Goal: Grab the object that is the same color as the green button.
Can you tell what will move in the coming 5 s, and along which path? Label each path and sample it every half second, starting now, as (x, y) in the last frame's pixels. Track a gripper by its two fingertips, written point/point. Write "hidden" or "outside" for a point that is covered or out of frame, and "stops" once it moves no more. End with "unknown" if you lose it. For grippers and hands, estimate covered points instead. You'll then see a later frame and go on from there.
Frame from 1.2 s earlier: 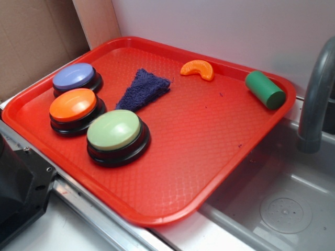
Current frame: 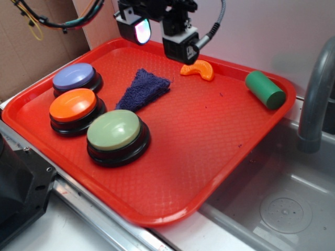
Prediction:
green cylinder: (265, 90) (265, 90) (265, 90) (265, 90) (262, 91) (256, 94) (241, 104) (237, 113) (234, 119) stops
robot's right gripper: (149, 47)/(186, 62) (150, 48)/(187, 62) (201, 74)/(242, 87) (228, 86)/(274, 91) (245, 90)/(291, 94) (239, 94)/(285, 98) (199, 85)/(246, 86) (221, 56)/(261, 61) (206, 71)/(219, 90) (226, 95)/(219, 121) (243, 115)/(235, 142)

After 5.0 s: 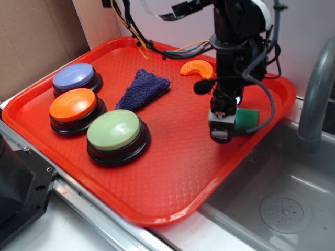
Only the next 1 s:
green cylinder: (234, 119) (190, 70) (146, 22)
robot's right gripper: (243, 115)/(235, 142) (234, 121)/(234, 144) (162, 24)/(177, 39)

